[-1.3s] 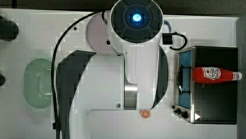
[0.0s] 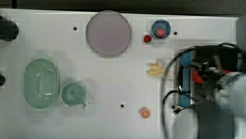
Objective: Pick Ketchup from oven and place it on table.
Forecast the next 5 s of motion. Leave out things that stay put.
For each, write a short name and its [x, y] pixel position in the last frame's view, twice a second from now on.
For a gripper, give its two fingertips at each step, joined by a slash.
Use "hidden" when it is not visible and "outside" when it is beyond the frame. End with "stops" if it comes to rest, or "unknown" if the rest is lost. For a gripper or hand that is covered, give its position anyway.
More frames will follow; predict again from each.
red ketchup bottle: [216, 75] [216, 75] [216, 75] [216, 76] [219, 77] [223, 77] [216, 70] hidden hidden hidden hidden
gripper: [205, 93]/[193, 68] [233, 97]/[229, 73] [223, 87]/[223, 66] [210, 88]/[210, 69] [214, 86]/[215, 72] [219, 84]/[219, 69] [216, 77]/[212, 60] [168, 59]/[156, 42] [127, 70]/[114, 60] [130, 82]/[120, 73] [137, 89]/[128, 80]

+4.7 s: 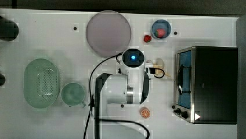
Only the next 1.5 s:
gripper: [136, 86]/[127, 78] [137, 90]/[126, 80] [133, 84]/[120, 73] [145, 62]/[128, 45]

